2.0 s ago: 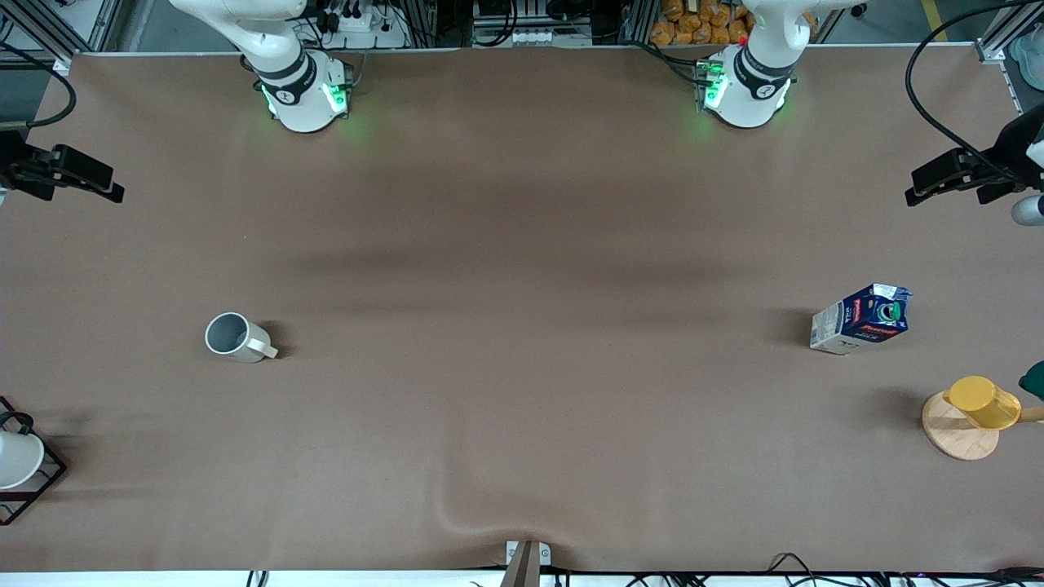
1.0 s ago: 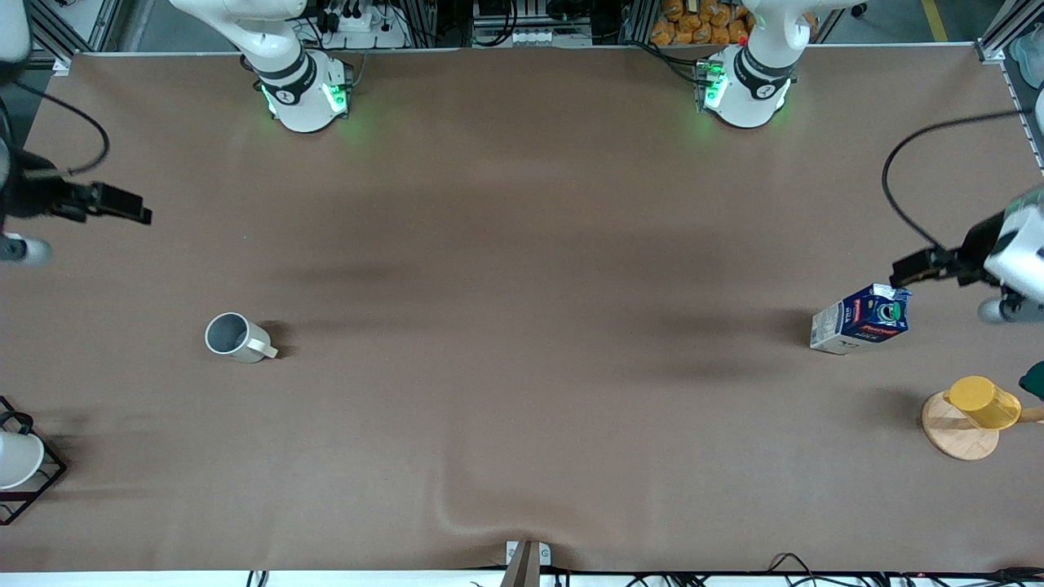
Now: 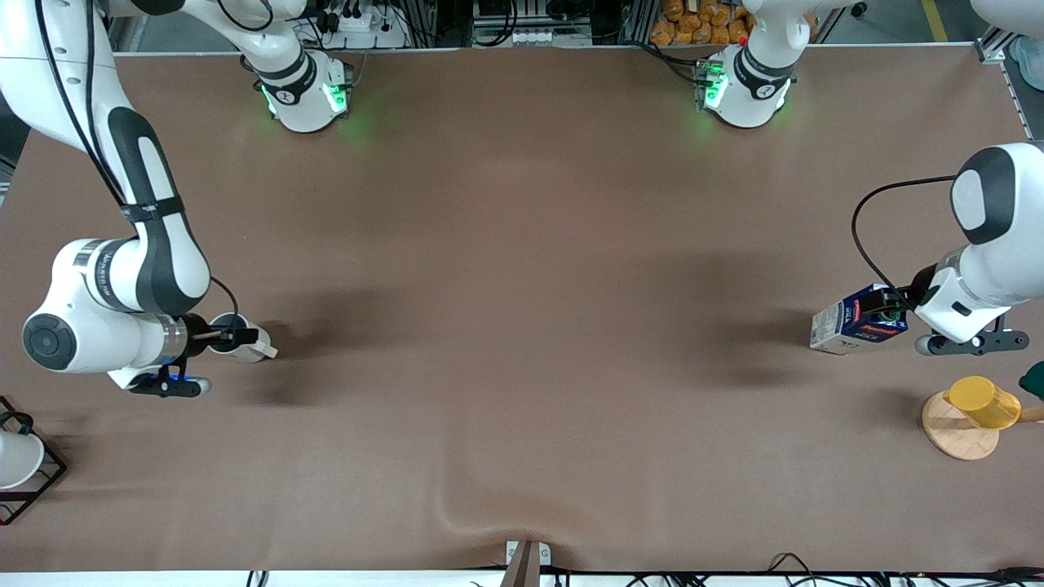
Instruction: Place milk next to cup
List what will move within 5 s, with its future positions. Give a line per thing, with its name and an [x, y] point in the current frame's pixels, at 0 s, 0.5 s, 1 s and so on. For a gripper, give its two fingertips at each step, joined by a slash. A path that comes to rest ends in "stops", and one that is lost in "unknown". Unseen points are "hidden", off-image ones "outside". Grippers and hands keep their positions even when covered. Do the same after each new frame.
grey mug: [238, 338] [238, 338] [235, 341] [233, 341] [256, 329] [357, 299] [422, 300] [477, 321] [493, 324] stops
blue and white milk carton: [860, 320] [860, 320] [860, 320] [860, 320] [860, 320] [861, 320] [860, 321] [823, 313] [793, 309] [754, 305] [732, 305]
robot's left gripper: [865, 311]/[919, 306] [862, 308]/[915, 304] [863, 307]/[916, 306] [864, 304]/[916, 304] [864, 301]/[916, 300] [866, 301]/[910, 300] [866, 303]/[895, 302] [827, 291]/[856, 289] [801, 288]/[829, 285] [753, 281]/[781, 277] [733, 281]/[761, 277]
robot's right gripper: [210, 332]/[253, 335] [231, 329]/[275, 326] [222, 335]/[262, 324] [237, 332]/[255, 327] [256, 320]/[259, 319] [374, 283]/[377, 283] [443, 288]/[445, 289] [501, 313]/[504, 315] [512, 319]/[514, 320] [514, 319]/[516, 320] [513, 334]/[515, 335]

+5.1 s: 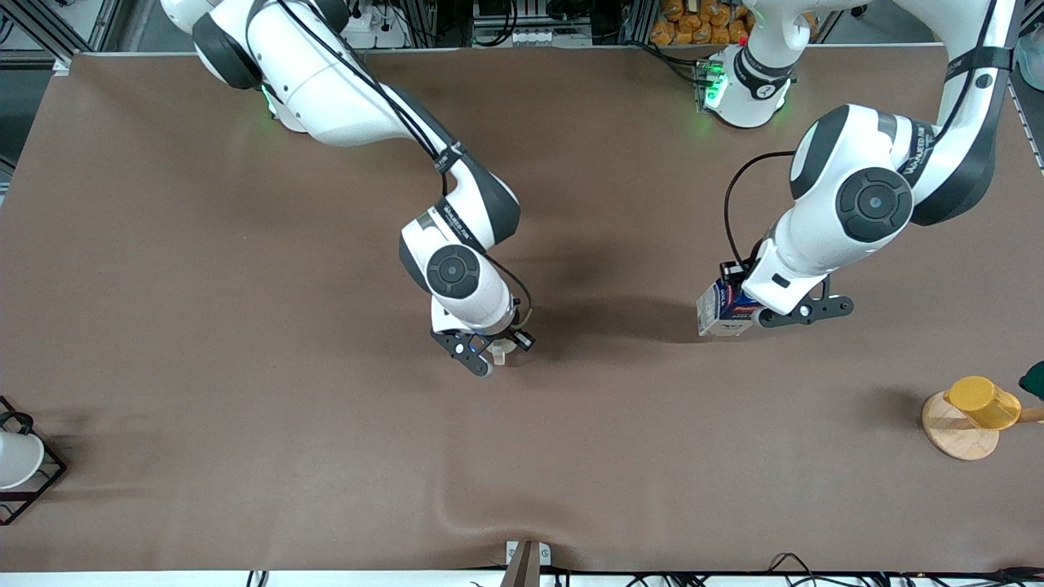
blue and white milk carton: [729, 305] [729, 305] [677, 302] [589, 278] [535, 268] [518, 269] [506, 273] [501, 273] stops
robot's left gripper: [733, 281]/[760, 277] [732, 284]/[759, 279] [681, 278]/[708, 270] [576, 248]/[603, 242] [521, 237]/[549, 235] [507, 239]/[534, 239] [496, 243]/[522, 242] [489, 246]/[515, 242] [475, 250]/[522, 243] [528, 268]/[581, 253] [689, 294]/[745, 269]
robot's right gripper: [513, 334]/[515, 336] [513, 329]/[517, 332] [497, 316]/[526, 338] [400, 310]/[446, 333] [291, 303]/[341, 313] [182, 264]/[234, 261] [84, 228]/[145, 225] [59, 203]/[120, 201] [45, 185]/[109, 183] [38, 183]/[102, 182] [26, 182]/[92, 181]

